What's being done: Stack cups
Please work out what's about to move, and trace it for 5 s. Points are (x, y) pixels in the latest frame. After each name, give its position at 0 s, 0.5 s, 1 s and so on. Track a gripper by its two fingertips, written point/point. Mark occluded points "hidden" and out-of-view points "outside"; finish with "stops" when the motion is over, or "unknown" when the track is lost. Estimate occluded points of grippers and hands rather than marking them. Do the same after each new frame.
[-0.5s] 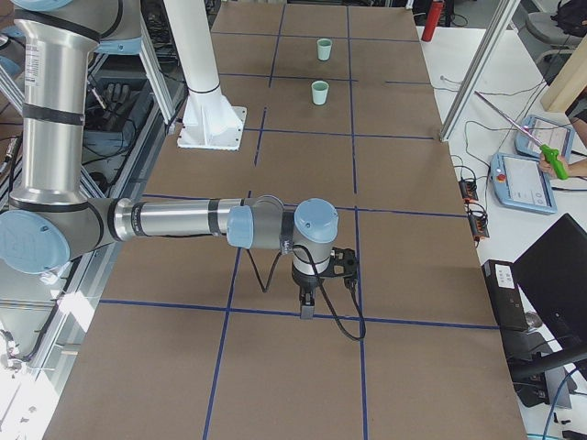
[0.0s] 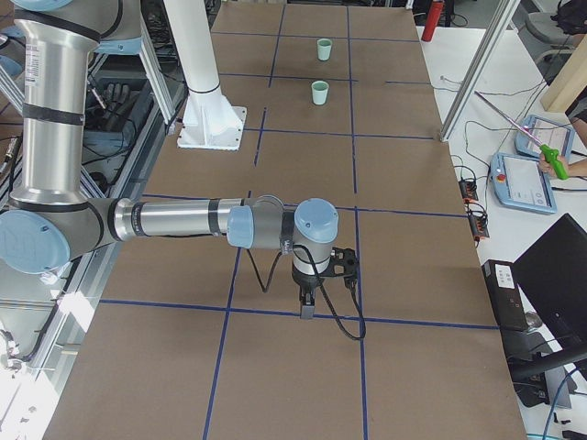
mint green cup: (324, 49) (324, 49) (324, 49) (324, 49) (324, 49) (324, 49) (324, 48) (324, 44) (329, 34) (334, 32) (332, 49)
right gripper: outside outside (332, 17)/(332, 14) (330, 24)/(330, 21) (327, 36)/(327, 32) (325, 43)/(325, 39) (324, 44)/(324, 41) (323, 40)/(323, 38) (328, 29)/(328, 27) (333, 27)/(333, 25) (330, 43)/(331, 42)

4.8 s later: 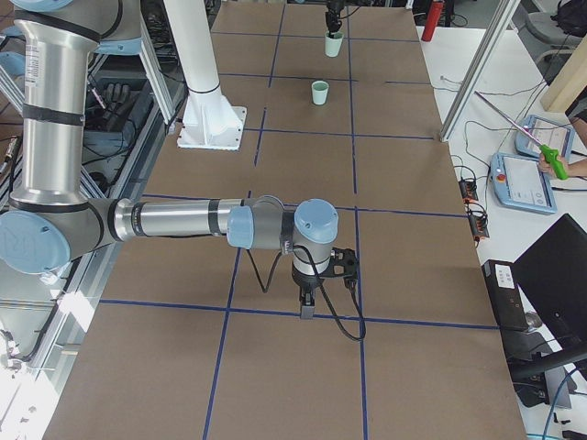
mint green cup: (333, 45) (331, 57) (328, 68) (326, 76) (324, 77) (323, 78) (321, 81) (321, 85) stops
right gripper: (331, 39)/(332, 38) (329, 51)/(330, 49) (327, 63)/(327, 61) (325, 71)/(325, 69) (323, 71)/(323, 70) (322, 72)/(322, 70) (324, 66)/(324, 64) (330, 56)/(330, 53) (336, 41)/(336, 37) (347, 12)/(347, 8) outside

